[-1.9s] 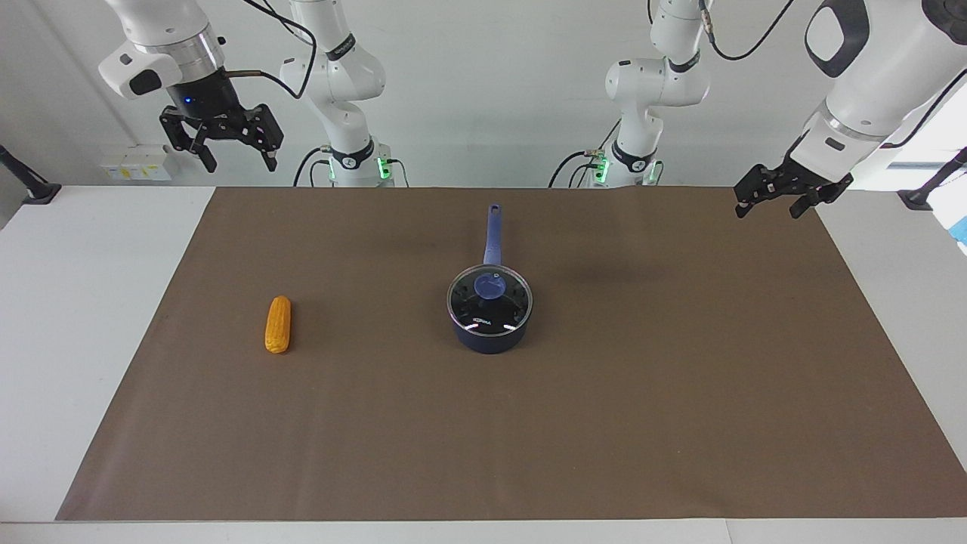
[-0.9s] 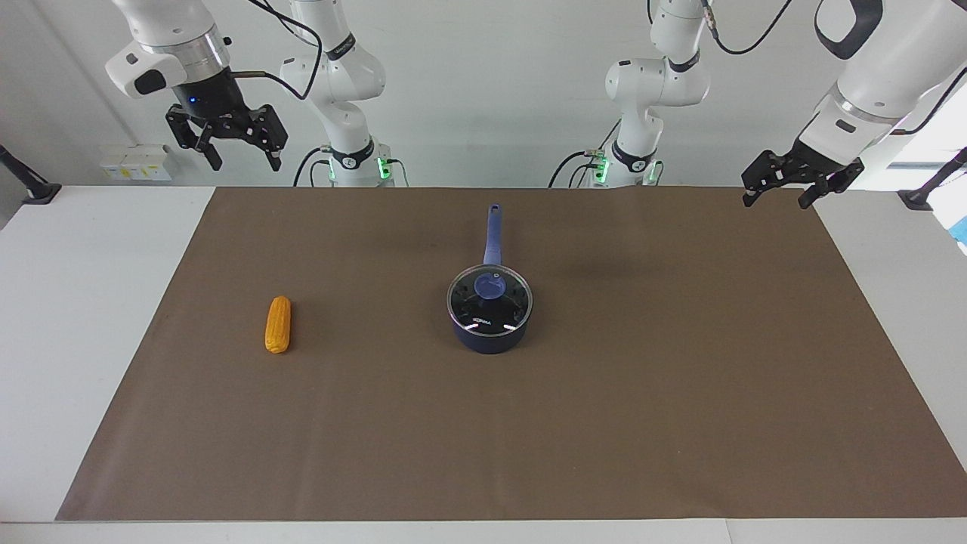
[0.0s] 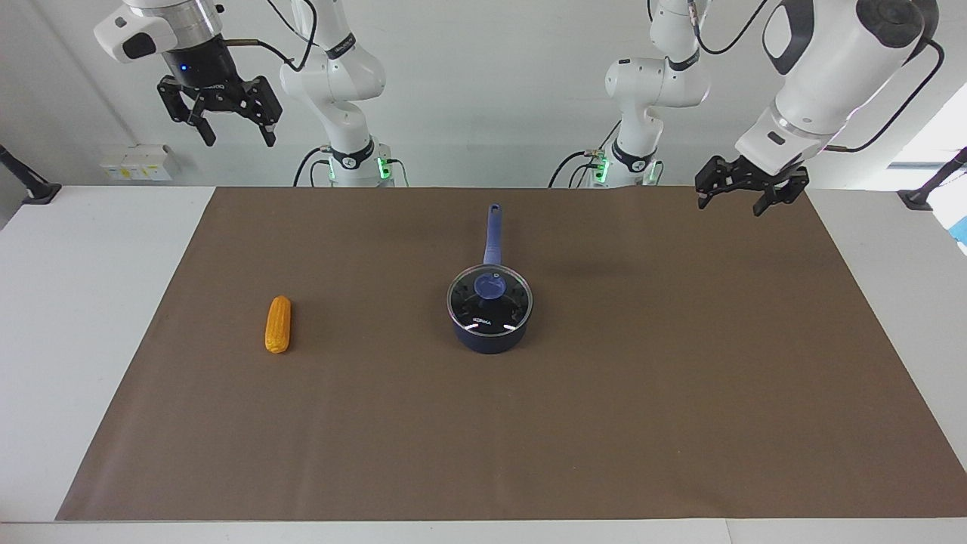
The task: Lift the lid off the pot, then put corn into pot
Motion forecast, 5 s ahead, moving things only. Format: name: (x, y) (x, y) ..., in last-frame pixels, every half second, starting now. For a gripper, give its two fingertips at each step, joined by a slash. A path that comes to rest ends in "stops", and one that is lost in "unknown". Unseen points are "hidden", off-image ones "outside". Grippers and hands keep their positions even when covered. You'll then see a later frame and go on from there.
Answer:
yellow corn cob: (278, 325) (278, 325) (278, 325) (278, 325) (278, 325) (278, 325) (278, 325) (277, 326) (266, 318) (252, 290) (282, 270)
glass lid with blue knob: (489, 299) (489, 299) (489, 299) (489, 299) (489, 299) (489, 299) (489, 299) (489, 299) (490, 300) (505, 302) (557, 308)
robot's left gripper: (703, 206)/(754, 213) (640, 222)/(689, 232) (571, 237)/(618, 243) (510, 270)/(554, 271) (474, 287)/(518, 285) (468, 295)/(511, 291) (472, 291)/(511, 287) (471, 292)/(510, 288) (475, 294)/(504, 290) (478, 291)/(508, 287) (544, 298)/(574, 292)
robot's right gripper: (213, 141)/(269, 143) (211, 139)/(267, 140) (217, 160)/(271, 161) (227, 261)/(277, 262) (239, 324)/(285, 325) (250, 333)/(293, 330) (253, 338)/(296, 334) (269, 344)/(288, 341) (259, 341)/(278, 338) (243, 309)/(264, 305) (259, 287)/(281, 284)

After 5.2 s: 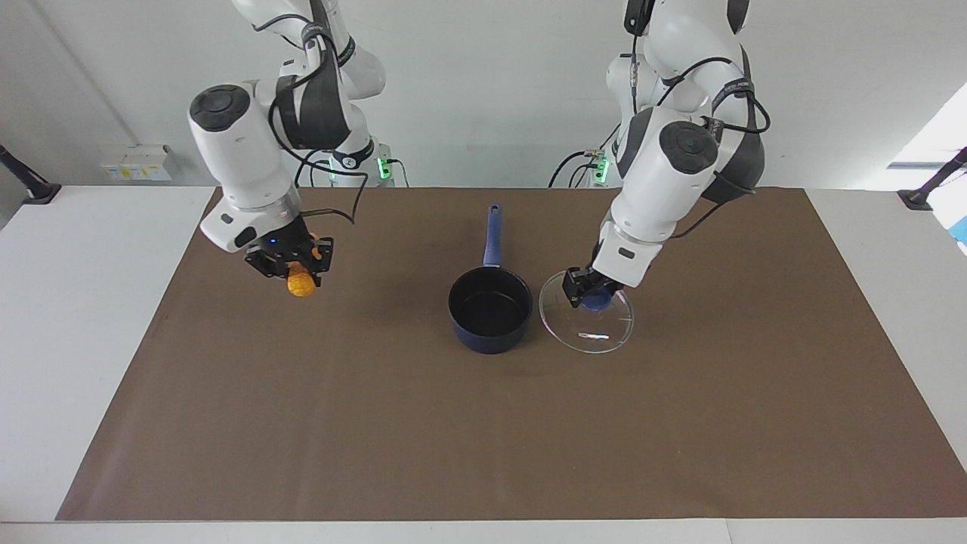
yellow corn cob: (305, 267) (414, 265) (486, 289) (491, 304) (492, 304) (491, 306) (490, 312) stops
glass lid with blue knob: (586, 311) (660, 321) (719, 321) (742, 320) (735, 319) stops
robot's left gripper: (574, 304)/(604, 297) (646, 318)/(674, 312) (716, 316)/(744, 313) (737, 317)/(763, 315) (729, 314)/(754, 312) (724, 316)/(757, 315) (720, 315)/(760, 315) (692, 311)/(735, 311) (682, 280)/(729, 281) (716, 244)/(765, 246) (730, 218)/(780, 219)
robot's right gripper: (294, 286)/(315, 284) (407, 279)/(427, 280) (477, 305)/(497, 307) (482, 320)/(500, 322) (483, 319)/(501, 320) (481, 320)/(498, 321) (470, 316)/(512, 316) (417, 278)/(465, 279) (319, 242)/(373, 243) (227, 191)/(284, 193) (218, 168)/(274, 169)

